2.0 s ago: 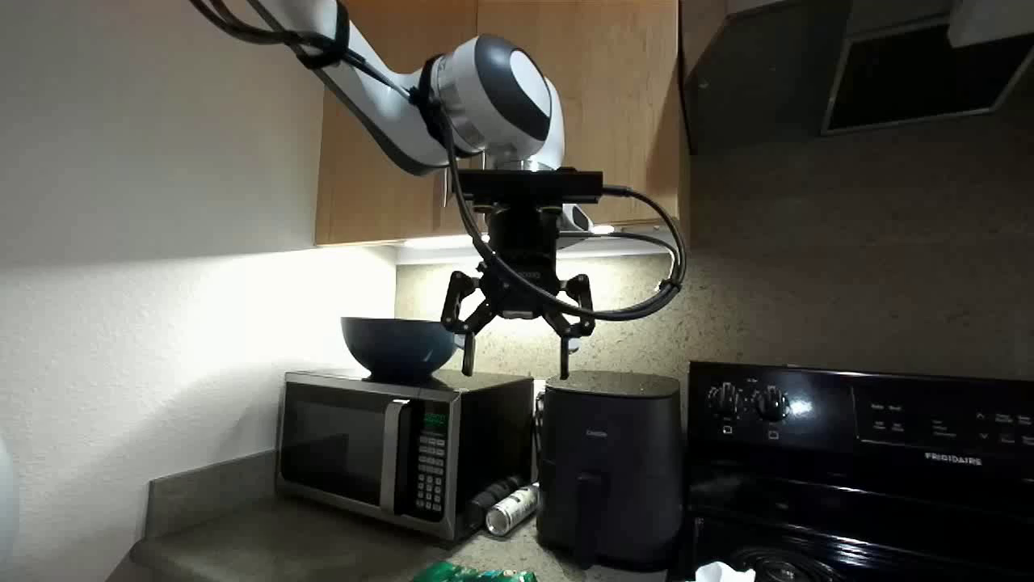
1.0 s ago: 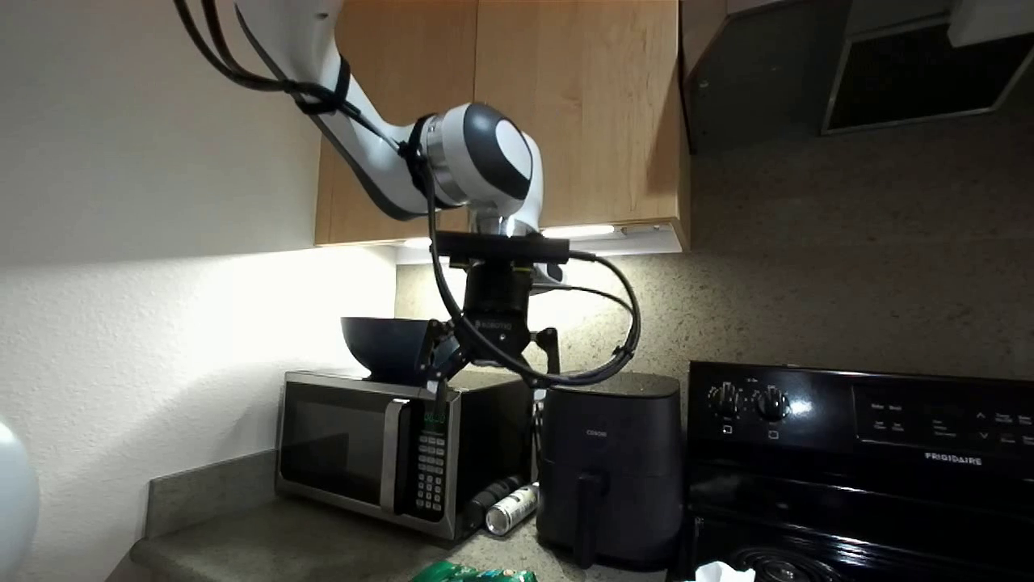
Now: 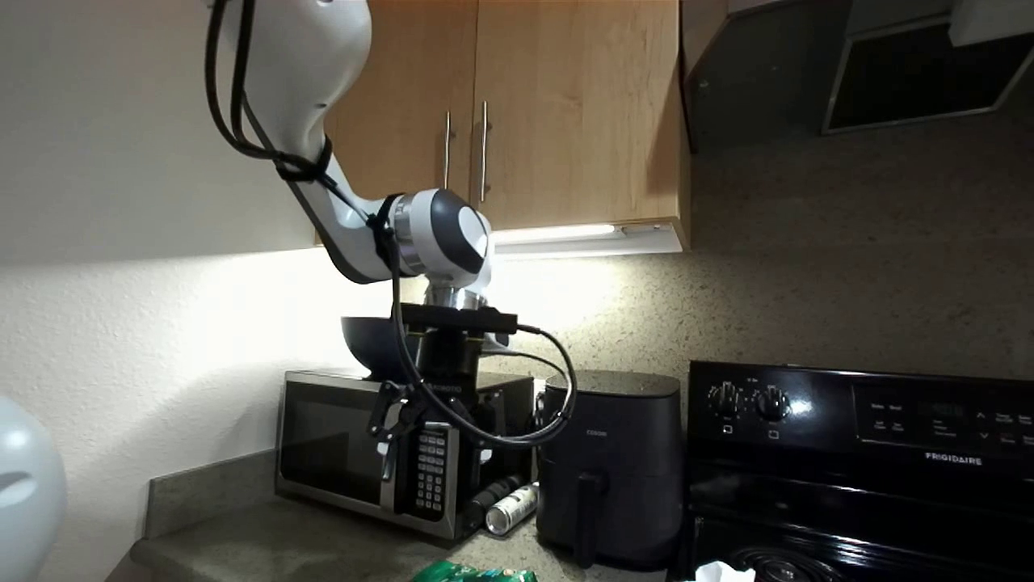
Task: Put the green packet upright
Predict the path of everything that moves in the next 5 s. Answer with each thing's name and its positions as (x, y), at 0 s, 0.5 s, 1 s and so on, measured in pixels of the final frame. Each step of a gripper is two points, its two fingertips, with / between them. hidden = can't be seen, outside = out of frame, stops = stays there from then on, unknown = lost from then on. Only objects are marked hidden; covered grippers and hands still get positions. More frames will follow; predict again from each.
gripper: (473, 487)/(393, 483) (433, 518)/(353, 518) (425, 528)/(348, 528) (419, 541)/(352, 542) (427, 540)/(367, 539) (440, 576)/(385, 575) outside/(392, 580) outside outside outside outside

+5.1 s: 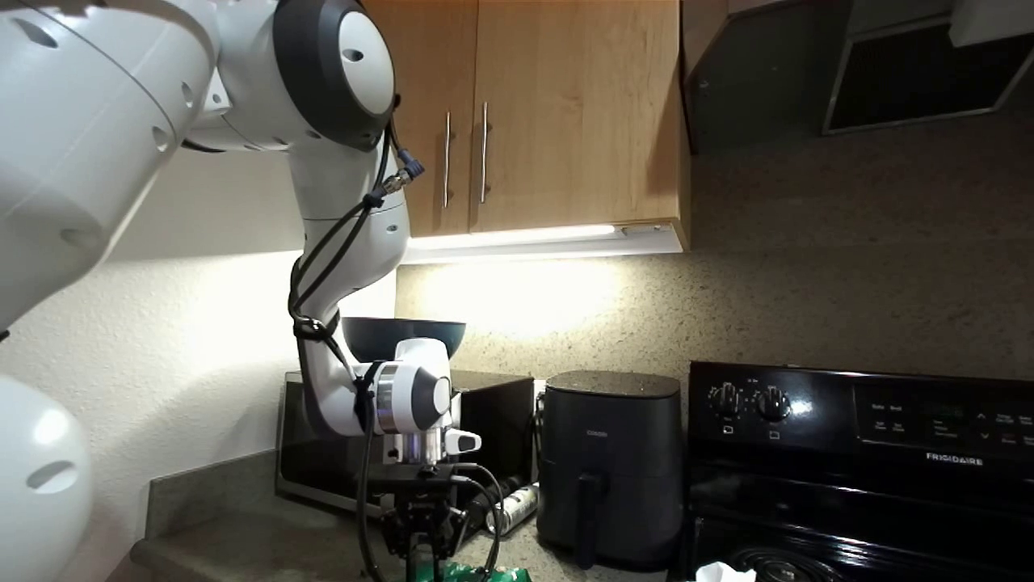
green snack packet: (467, 577) (477, 578) (487, 578) (492, 579) stops
gripper: outside outside outside outside outside outside outside outside outside outside (465, 536)/(462, 535)

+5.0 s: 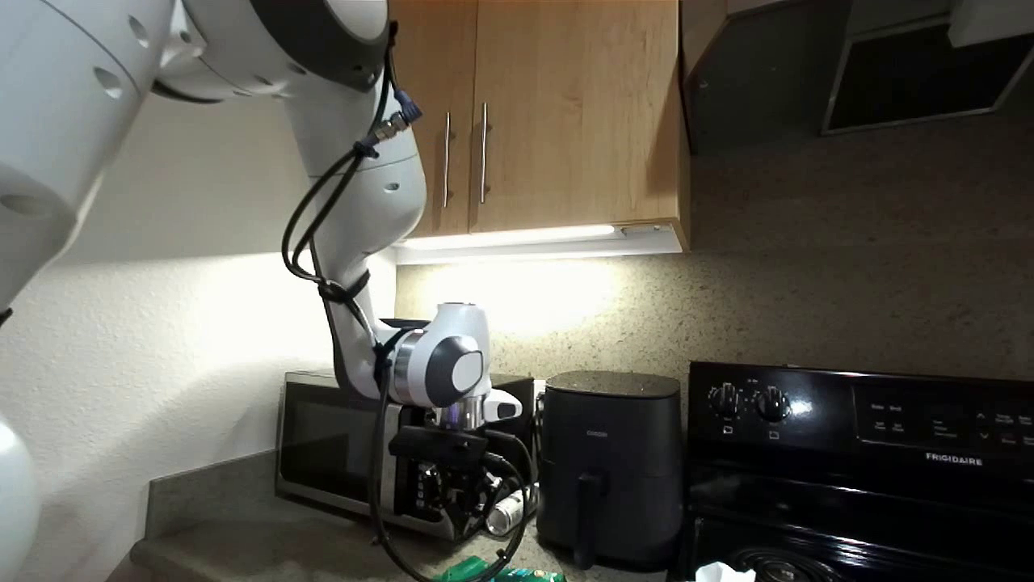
gripper: (465, 536)/(462, 535) (463, 506)/(458, 505) (460, 553)/(431, 543) (468, 568)/(421, 551) (486, 580)/(439, 565) (472, 576)/(424, 563) outside/(440, 578) outside/(458, 580) outside (482, 580)/(479, 579) (466, 537)/(463, 535)

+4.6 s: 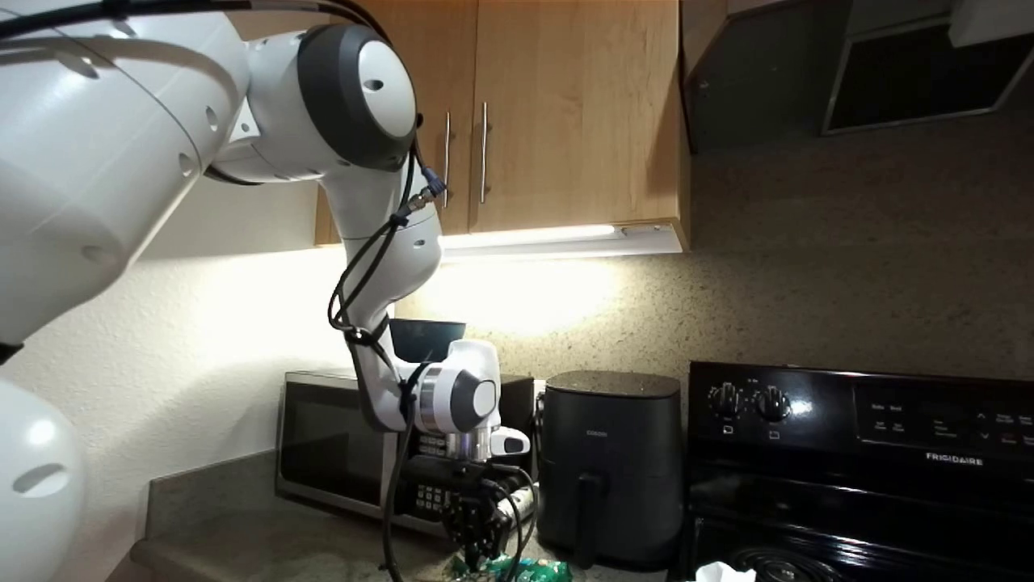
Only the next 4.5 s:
green snack packet: (509, 572) (494, 556) (460, 532) (466, 540) (460, 529) (454, 522) (463, 545) (471, 544) (476, 539) (481, 534)
gripper: (478, 576)/(475, 575) (466, 527)/(464, 525) (457, 502)/(455, 499) (460, 514)/(458, 511) (446, 483)/(444, 480) (450, 486)/(448, 483) (459, 516)/(457, 513) (470, 521)/(455, 496) (492, 493)/(456, 456) (492, 458)/(449, 429)

